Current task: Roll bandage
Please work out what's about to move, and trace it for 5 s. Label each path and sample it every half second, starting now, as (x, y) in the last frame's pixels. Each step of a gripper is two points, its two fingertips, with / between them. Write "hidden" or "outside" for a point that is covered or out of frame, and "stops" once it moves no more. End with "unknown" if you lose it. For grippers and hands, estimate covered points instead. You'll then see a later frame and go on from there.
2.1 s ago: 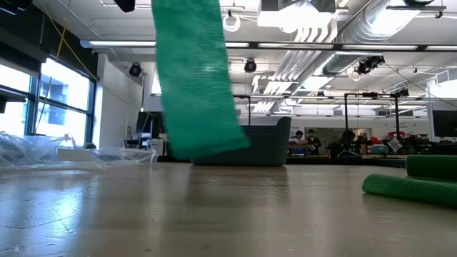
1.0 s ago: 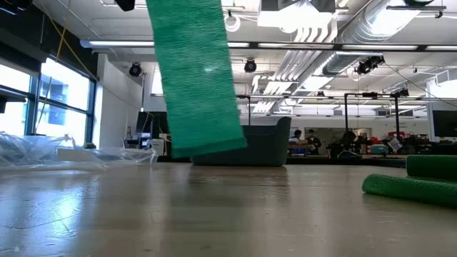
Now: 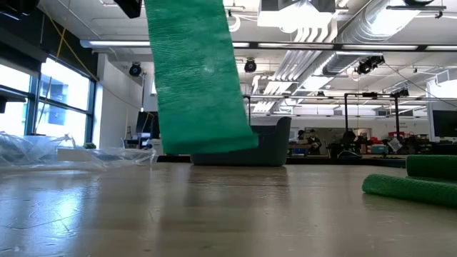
green bandage strip: (196, 74) (205, 81) (204, 82) (199, 83) (185, 91) (172, 99) (162, 97) (152, 94) (145, 92) (151, 93) (178, 96)

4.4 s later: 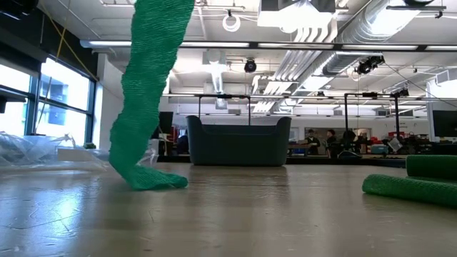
green bandage strip: (146, 92) (173, 96) (200, 99) (225, 101) (238, 97) (252, 92) (255, 91) (253, 91) (244, 90) (242, 90) (256, 88)

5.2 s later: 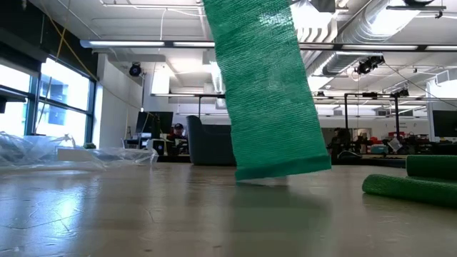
green bandage strip: (266, 86) (260, 90) (262, 86) (252, 74) (251, 68) (241, 56) (217, 64) (199, 65) (219, 81) (276, 84) (263, 86)

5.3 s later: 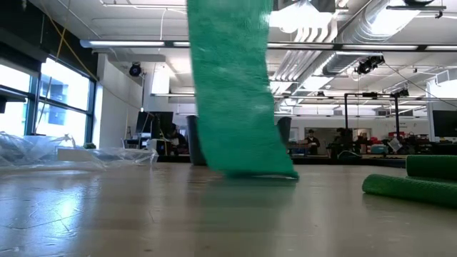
green bandage strip: (236, 88) (219, 94) (218, 94) (217, 94) (222, 94) (253, 95) (275, 97) (276, 94) (268, 91) (271, 91) (272, 90)

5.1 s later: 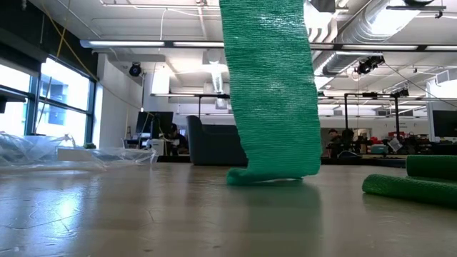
green bandage strip: (273, 90) (274, 90) (272, 89) (269, 89) (271, 90) (279, 90) (280, 90) (276, 90) (266, 90) (246, 82) (238, 76)
robot's right gripper: outside outside outside outside outside outside outside outside outside outside (337, 32)/(320, 52)

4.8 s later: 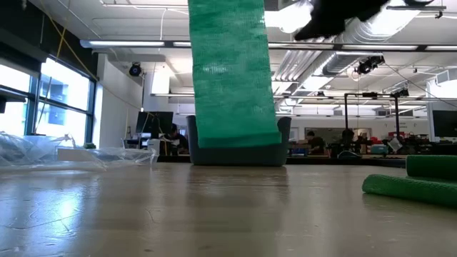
green bandage strip: (232, 73) (246, 82) (252, 101) (230, 141) (187, 139) (198, 141) (242, 130) (252, 53) (214, 64) (208, 67) (195, 24)
robot's left gripper: outside outside outside (174, 50)/(174, 50) (165, 74)/(166, 74) (165, 75)/(165, 75) (161, 85)/(161, 85) (167, 92)/(167, 92) (167, 103)/(167, 103) (173, 108)/(173, 108) (167, 35)/(167, 35)
robot's right gripper: (308, 30)/(296, 42) outside outside (313, 25)/(298, 49) (276, 132)/(258, 137) (263, 186)/(253, 183) (324, 161)/(323, 161) outside outside outside outside

